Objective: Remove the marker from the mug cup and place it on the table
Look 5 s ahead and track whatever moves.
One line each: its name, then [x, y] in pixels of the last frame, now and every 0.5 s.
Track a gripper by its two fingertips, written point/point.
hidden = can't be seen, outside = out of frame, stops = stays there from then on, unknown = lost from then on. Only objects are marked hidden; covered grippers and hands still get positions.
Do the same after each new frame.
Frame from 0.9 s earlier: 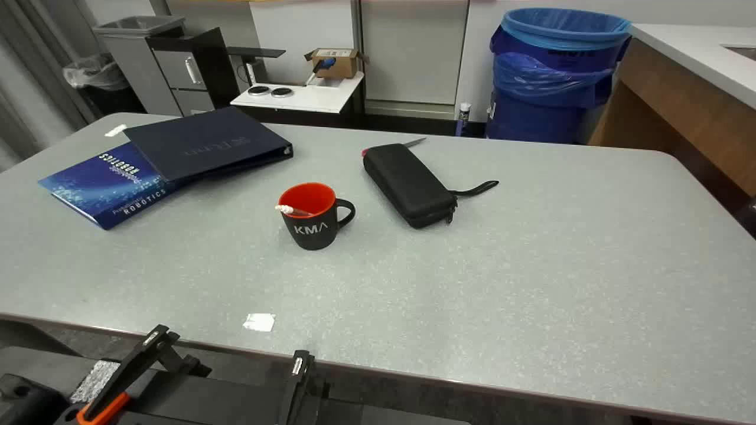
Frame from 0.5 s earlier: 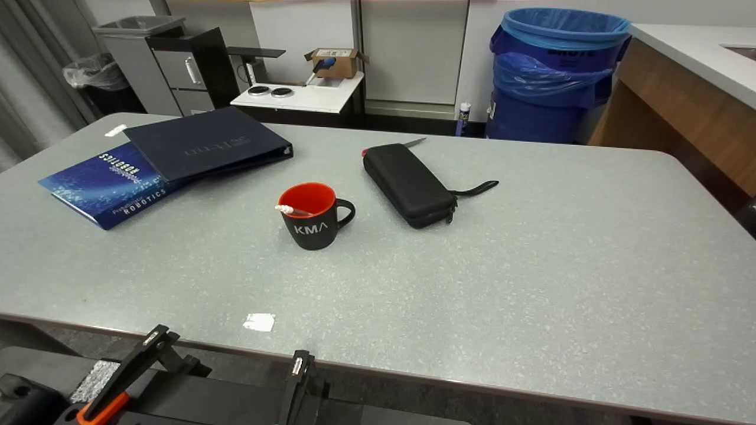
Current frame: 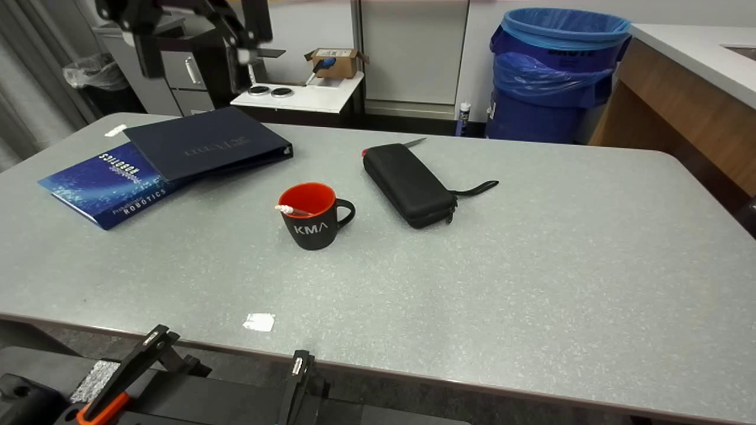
white and red marker: [300, 214] [300, 214] [300, 214] [300, 214] [298, 213] [290, 208] [286, 200] [243, 176] [234, 171] [260, 193] [267, 201]
gripper: [244, 89]/[163, 79] [286, 138]/[211, 131] [297, 163]/[231, 155] [314, 207]/[261, 197] [316, 218]/[269, 209] [292, 225]/[271, 220] [280, 219]/[273, 218] [240, 191]/[232, 191] [228, 187]/[220, 188] [266, 205]/[260, 205] [265, 207]/[248, 206]

